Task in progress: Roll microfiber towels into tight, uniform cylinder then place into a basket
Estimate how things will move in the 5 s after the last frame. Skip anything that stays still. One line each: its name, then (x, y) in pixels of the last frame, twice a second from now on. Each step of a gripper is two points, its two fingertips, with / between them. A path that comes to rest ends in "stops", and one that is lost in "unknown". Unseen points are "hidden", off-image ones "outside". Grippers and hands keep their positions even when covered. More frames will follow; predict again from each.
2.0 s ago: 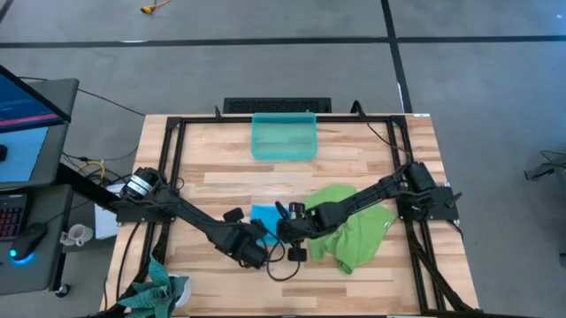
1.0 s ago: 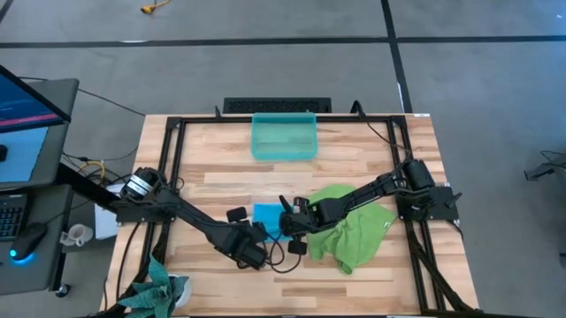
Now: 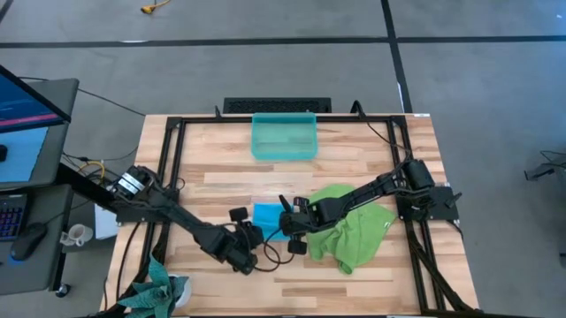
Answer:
robot's left gripper: (258, 227)/(259, 233) (258, 234)/(259, 238) (259, 234)/(260, 238) (259, 234)/(260, 239) (259, 234)/(261, 239) (259, 235)/(260, 239) (259, 235)/(260, 239) (258, 233)/(260, 242) (259, 236)/(260, 245) (268, 228)/(270, 236) (266, 233)/(268, 241)
robot's right gripper: (288, 229)/(288, 228) (288, 233)/(288, 227) (291, 234)/(291, 225) (284, 243)/(283, 237) (288, 243)/(287, 237) (279, 234)/(279, 229) stops

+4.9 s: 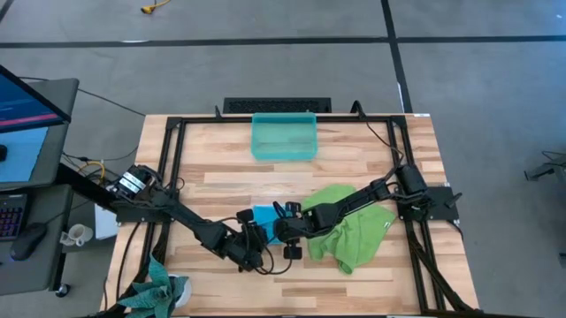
robot's left gripper: (266, 230)/(268, 239) (263, 232)/(265, 240) (262, 231)/(264, 239) (263, 229)/(265, 237) (263, 229)/(265, 236) (263, 229)/(265, 237) (263, 228)/(265, 236) (254, 228)/(255, 237) (253, 235)/(253, 243) (256, 230)/(256, 238) (257, 232)/(257, 240)
robot's right gripper: (281, 237)/(281, 231) (281, 239)/(281, 229) (286, 235)/(286, 225) (297, 244)/(295, 235) (294, 249)/(288, 237) (290, 240)/(285, 229) (289, 236)/(286, 224) (289, 236)/(287, 228) stops

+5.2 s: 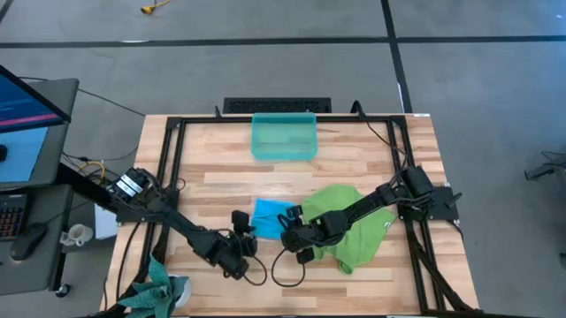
blue microfiber towel: (272, 220) (273, 219) (273, 221) (271, 232) (269, 250) (270, 249) (272, 250) (273, 256) (272, 246) (273, 251) (275, 255)
robot's left gripper: (256, 228)/(255, 235) (255, 226)/(254, 233) (253, 236)/(253, 237) (250, 253)/(250, 253) (248, 265)/(248, 266) (250, 261)/(250, 262) (250, 258)/(251, 258) (249, 258)/(250, 258) (251, 254)/(252, 254) (253, 271)/(253, 271) (253, 264)/(254, 264)
robot's right gripper: (289, 236)/(287, 229) (289, 237)/(287, 230) (289, 238)/(288, 233) (287, 245)/(287, 244) (291, 264)/(290, 262) (293, 260)/(293, 259) (293, 258)/(293, 257) (293, 263)/(293, 263) (294, 258)/(293, 258) (300, 266)/(300, 265) (294, 254)/(294, 254)

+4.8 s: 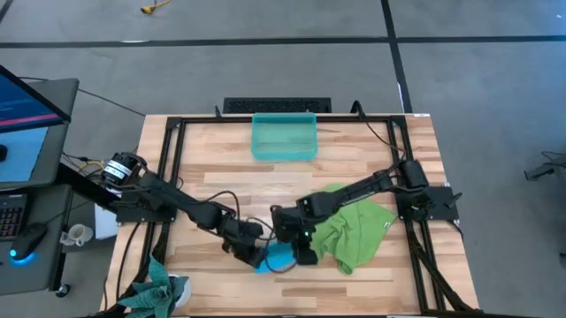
blue microfiber towel: (274, 257) (276, 252) (282, 248) (279, 244) stops
robot's left gripper: (254, 270)/(255, 270) (257, 263)/(257, 263) (263, 256)/(264, 256) (264, 246)/(265, 246) stops
robot's right gripper: (296, 257)/(295, 256) (302, 260)/(302, 259) (308, 255)/(308, 254) (309, 250)/(308, 248) (315, 250)/(312, 244) (315, 259)/(311, 254) (290, 250)/(288, 247) (287, 231)/(286, 230) (285, 230)/(284, 229) (288, 238)/(287, 237) (291, 241)/(290, 240)

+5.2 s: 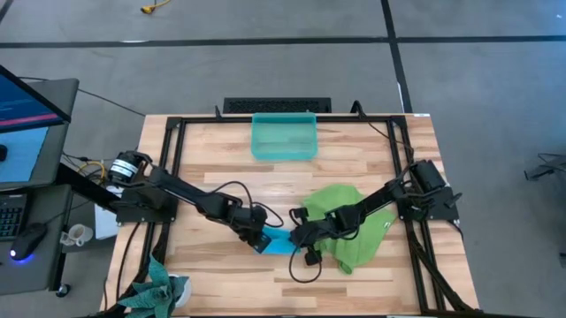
blue microfiber towel: (279, 241) (279, 237) (279, 236) (277, 236) (277, 236) (277, 236) (277, 236) (277, 236) (281, 234) stops
robot's left gripper: (262, 244)/(263, 244) (257, 233)/(257, 233) (260, 229)/(262, 232) (260, 221)/(264, 227) (258, 232)/(259, 239) (265, 237)/(266, 244) (267, 230)/(269, 236) (266, 232)/(268, 237) (266, 233)/(269, 238) (269, 230)/(273, 235) (270, 227)/(274, 232)
robot's right gripper: (291, 242)/(291, 241) (292, 241)/(292, 240) (292, 241)/(292, 240) (292, 241)/(292, 240) (292, 241)/(292, 240) (292, 241)/(292, 240) (292, 241)/(292, 240) (292, 241)/(292, 238) (298, 234)/(297, 226) (292, 247)/(290, 240) (285, 236)/(285, 235)

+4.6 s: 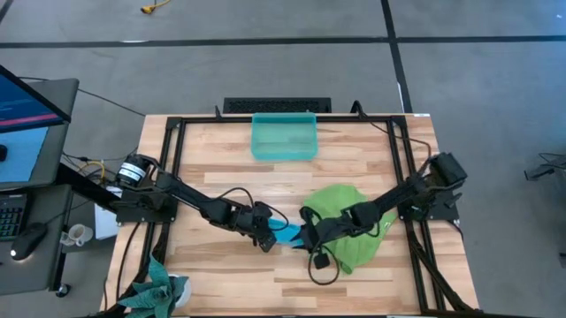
blue microfiber towel: (283, 232) (282, 230) (282, 226) (283, 222) stops
robot's left gripper: (270, 229)/(274, 234) (270, 227)/(274, 232) (271, 224)/(275, 228) (274, 221)/(277, 227) (288, 225)/(290, 232) (285, 219)/(288, 225) (280, 221)/(284, 227) (278, 224)/(282, 229) (274, 223)/(278, 228) stops
robot's right gripper: (292, 248)/(290, 241) (285, 235)/(285, 234) (292, 229)/(292, 229) (295, 223)/(295, 223) (295, 222)/(295, 221) (295, 222)/(295, 222) (296, 223)/(296, 222) (294, 224)/(294, 219) (309, 210)/(309, 203) (304, 207)/(305, 200) (295, 206)/(297, 197)

